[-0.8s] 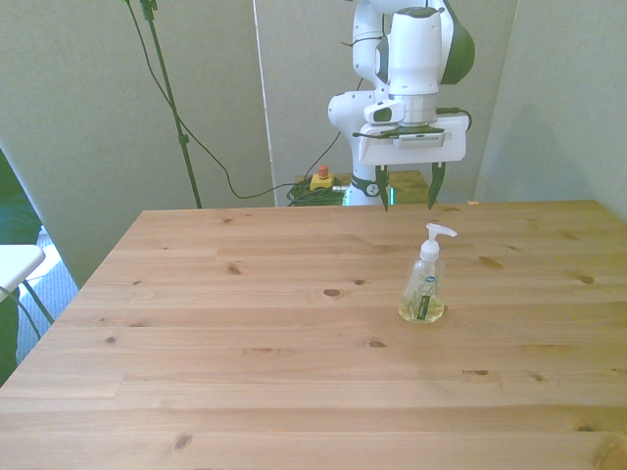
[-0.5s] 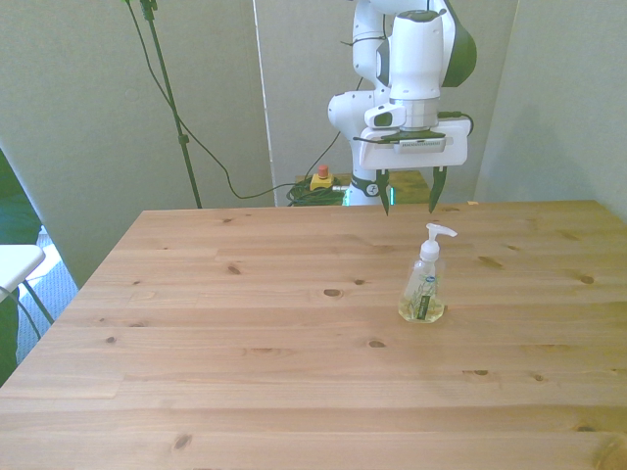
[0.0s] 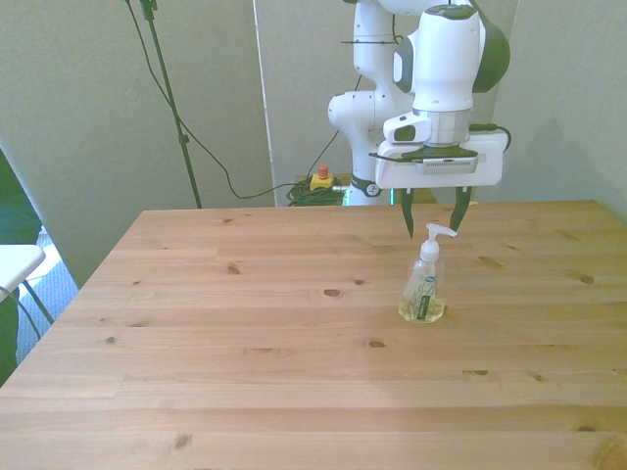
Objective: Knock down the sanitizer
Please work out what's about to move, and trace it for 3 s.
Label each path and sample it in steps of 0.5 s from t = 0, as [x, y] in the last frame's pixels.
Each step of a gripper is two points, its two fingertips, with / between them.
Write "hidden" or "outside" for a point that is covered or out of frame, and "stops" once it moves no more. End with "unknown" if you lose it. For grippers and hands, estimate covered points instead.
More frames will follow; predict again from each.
clear sanitizer pump bottle: [424, 284] [424, 284] [424, 284] [424, 284] [420, 311] [415, 338] [410, 365]
robot gripper: [411, 238]/[453, 236] [417, 250]/[442, 249] [420, 259]/[431, 260] [421, 273]/[433, 274] [416, 289]/[429, 290] [410, 305]/[426, 306] [405, 320]/[422, 322]

